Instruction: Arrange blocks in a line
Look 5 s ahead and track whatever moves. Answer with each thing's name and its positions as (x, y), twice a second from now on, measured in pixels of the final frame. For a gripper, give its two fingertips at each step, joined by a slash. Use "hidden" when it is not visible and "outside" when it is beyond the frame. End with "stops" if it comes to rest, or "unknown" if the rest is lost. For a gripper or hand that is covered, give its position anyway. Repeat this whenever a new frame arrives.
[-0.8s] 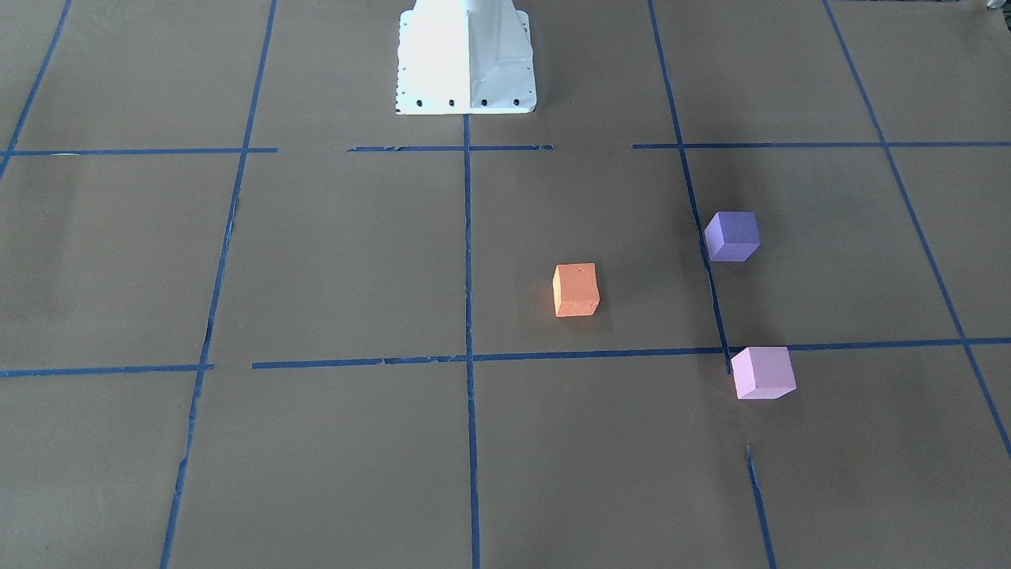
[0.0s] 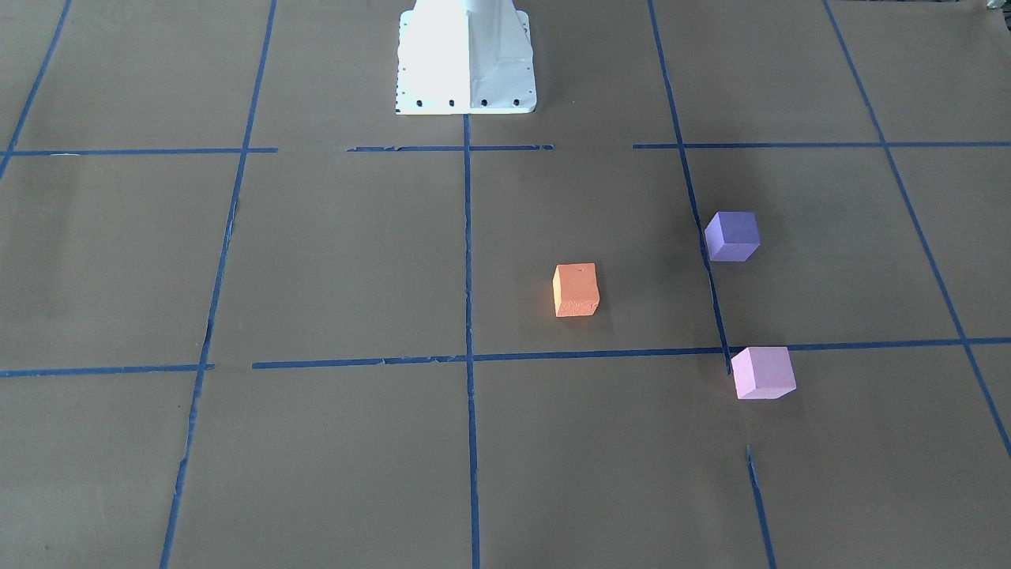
orange block: (575, 289) (575, 289) (575, 289) (575, 289) (584, 287) (593, 285) (603, 283) (663, 287) (734, 293) (746, 295) (747, 297)
robot's left gripper: outside (972, 280)/(905, 255) (742, 285)/(680, 274) (626, 289)/(568, 289) (609, 293)/(553, 293) (600, 296)/(547, 296) (599, 290)/(567, 290) (701, 288)/(669, 288) (753, 293)/(722, 294) (757, 302)/(724, 302) (820, 301)/(764, 299)

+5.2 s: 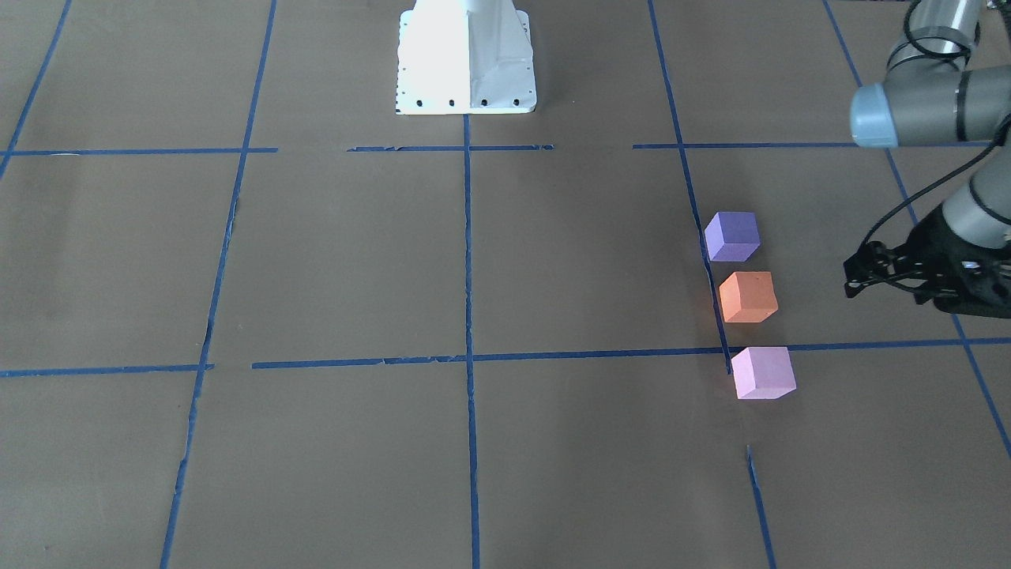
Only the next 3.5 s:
robot's left gripper: (895, 302)/(832, 297) outside outside outside outside stops

